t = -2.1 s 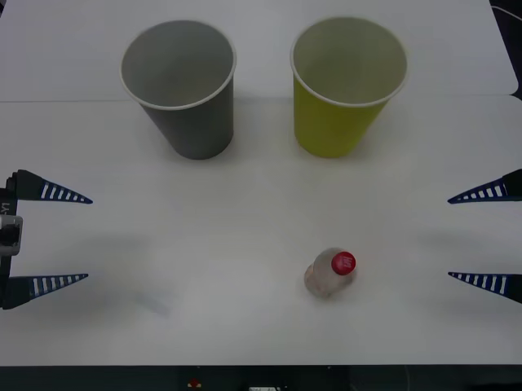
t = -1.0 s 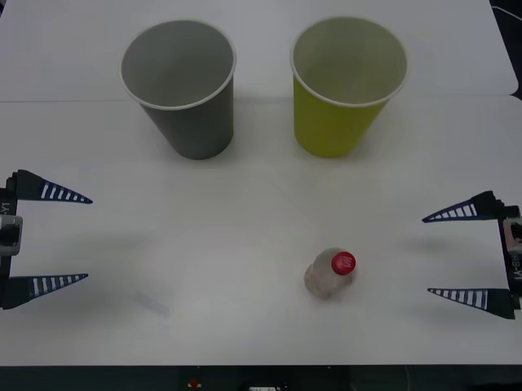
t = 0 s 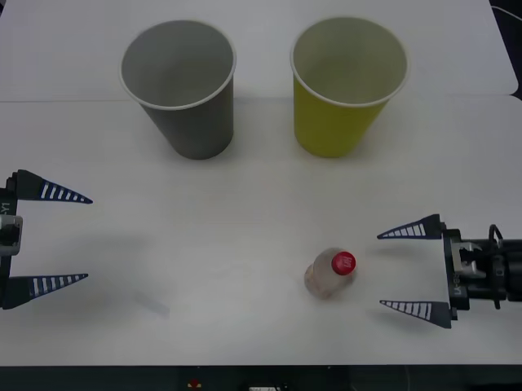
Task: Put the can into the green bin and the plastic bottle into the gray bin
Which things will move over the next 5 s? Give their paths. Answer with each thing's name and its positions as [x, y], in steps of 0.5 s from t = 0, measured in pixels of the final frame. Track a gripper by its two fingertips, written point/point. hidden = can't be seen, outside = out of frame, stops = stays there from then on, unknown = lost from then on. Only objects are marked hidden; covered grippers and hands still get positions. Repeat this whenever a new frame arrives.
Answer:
plastic bottle with red cap: [330, 273] [330, 273] [331, 273] [336, 270] [347, 264] [357, 258] [352, 235] [338, 203] [325, 171] [289, 117] [245, 55]
robot's right gripper: [381, 300]/[378, 240] [351, 301]/[349, 243] [324, 301]/[324, 244] [321, 285]/[321, 261] [325, 276]/[325, 265] [345, 271]/[345, 260] [352, 263]/[353, 251] [342, 235]/[345, 224] [321, 198]/[325, 188] [288, 135]/[293, 126] [240, 72]/[246, 64]

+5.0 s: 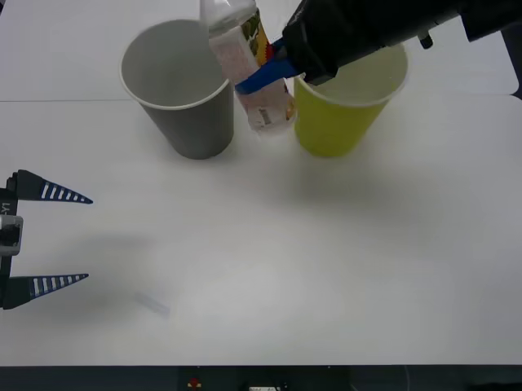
plastic bottle with red cap: [245, 55] [196, 34] [165, 31] [172, 55] [185, 91] [188, 92] [174, 94] [191, 95] stops
robot's right gripper: [240, 72]/[246, 64] [186, 41]/[193, 33] [155, 31]/[163, 24] [147, 36]/[167, 17] [155, 33]/outside [207, 46]/[236, 6] [266, 89]/[282, 38] [329, 143]/[331, 79] [390, 190]/[382, 121] [428, 229]/[419, 158] [458, 247]/[452, 175]

